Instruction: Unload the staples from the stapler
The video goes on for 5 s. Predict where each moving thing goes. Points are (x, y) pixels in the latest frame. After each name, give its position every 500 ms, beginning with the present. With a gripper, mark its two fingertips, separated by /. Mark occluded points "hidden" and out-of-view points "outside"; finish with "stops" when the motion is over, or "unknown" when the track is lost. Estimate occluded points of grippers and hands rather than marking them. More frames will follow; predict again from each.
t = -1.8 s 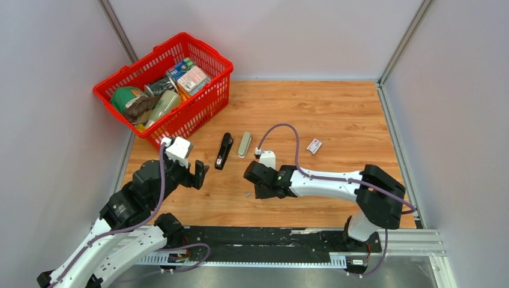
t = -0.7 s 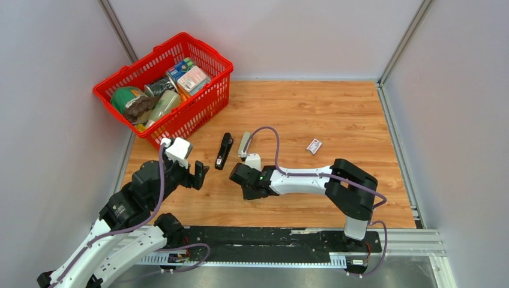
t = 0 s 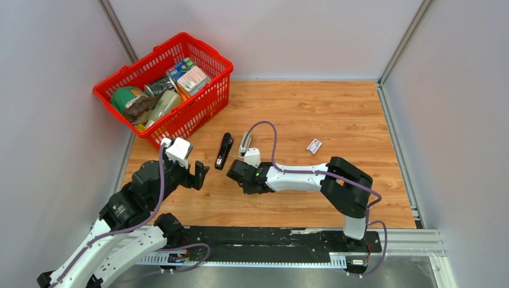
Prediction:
robot's right gripper: (251, 187)/(251, 187) (245, 186)/(255, 185) (241, 189)/(252, 189) (240, 189)/(251, 190) (238, 187)/(249, 188) (239, 185)/(248, 186) (240, 186)/(247, 186) (243, 186)/(247, 186) (244, 186)/(246, 186) (267, 188)/(269, 188) (295, 182)/(297, 182)

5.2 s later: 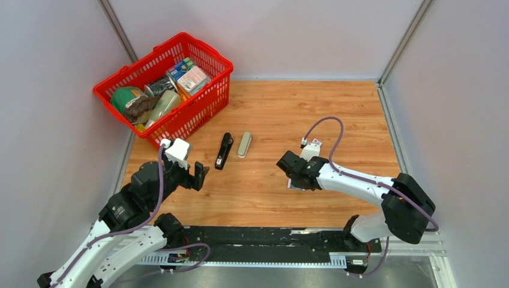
white staple box sleeve: (314, 146) (314, 146) (314, 146) (314, 146) hidden (314, 146) (314, 146) (314, 146) (314, 149) (314, 153) (307, 160)
robot's right gripper: (300, 181)/(302, 181) (297, 182)/(299, 183) (297, 185)/(299, 185) (295, 184)/(301, 185) (307, 163)/(313, 165) (323, 144)/(330, 148) (325, 135)/(332, 140) (320, 131)/(328, 135) (307, 133)/(316, 136) (313, 144)/(322, 147) (307, 153)/(318, 157)

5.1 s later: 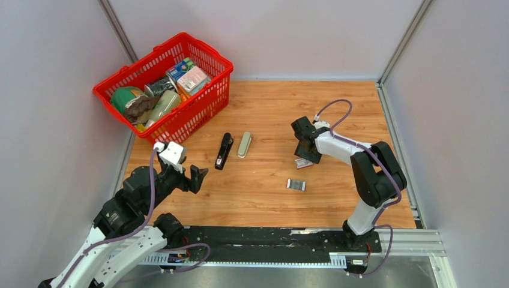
white staple box sleeve: (304, 162) (282, 170) (272, 177) stops
robot's left gripper: (187, 157)/(207, 168) (187, 157)/(208, 168) (189, 157)/(209, 168) (199, 158)/(218, 168) (218, 165)/(235, 171) (229, 166)/(244, 170) (232, 165)/(247, 170) (234, 166)/(249, 171) (235, 166)/(250, 171) (238, 170)/(253, 175) (241, 178)/(253, 182)
robot's right gripper: (302, 156)/(313, 160) (281, 164)/(291, 168) (270, 171)/(280, 174) (279, 160)/(290, 165) (306, 177)/(318, 181) (303, 181)/(311, 184) (302, 183)/(307, 184) (302, 184)/(306, 186) (303, 185)/(305, 185) (305, 185)/(305, 185) (305, 181)/(305, 181)

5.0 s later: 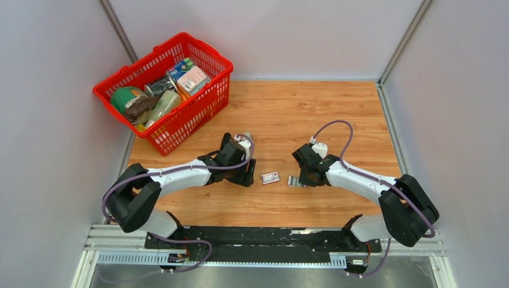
inner tray of silver staples: (297, 181) (293, 177) (290, 175) (287, 175) (286, 178) (287, 182) (288, 185) (287, 184) stops
robot's left gripper: (240, 178)/(253, 182) (249, 181)/(251, 182) (256, 180)/(256, 180) (259, 179)/(259, 179) stops
robot's right gripper: (305, 181)/(305, 181) (301, 176)/(301, 176) (297, 175)/(297, 175) (294, 175)/(294, 175) (293, 176)/(293, 176) (294, 183)/(294, 183) (296, 185)/(296, 185) (294, 184)/(294, 184) stops

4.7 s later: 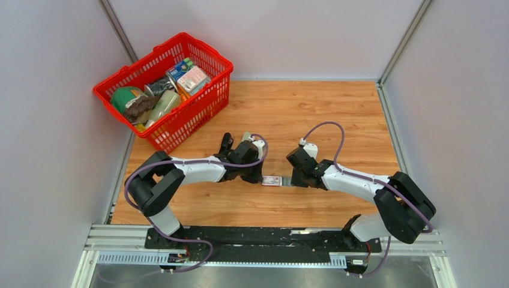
inner tray of silver staples: (287, 181) (285, 181) (279, 181) stops
robot's right gripper: (295, 181)/(295, 181) (291, 180)/(291, 180) (283, 179)/(283, 179) (285, 180)/(287, 180) stops

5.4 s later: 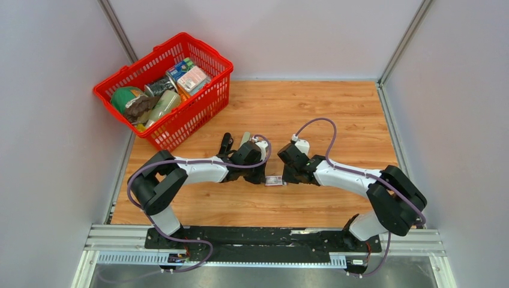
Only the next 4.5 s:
robot's left gripper: (265, 181)/(265, 181) (265, 181)/(265, 181) (265, 181)/(265, 181) (265, 181)/(265, 181) (265, 181)/(265, 181) (265, 181)/(265, 181) (265, 181)/(265, 181) (255, 179)/(260, 182) (239, 164)/(255, 172) (224, 150)/(242, 158)
robot's right gripper: (285, 177)/(286, 178) (283, 178)/(284, 178) (281, 178)/(282, 178) (284, 177)/(286, 178) (288, 180)/(288, 180) (283, 178)/(283, 178) (283, 178)/(284, 179) (288, 172)/(299, 174) (291, 159)/(314, 162) (300, 145)/(326, 148)

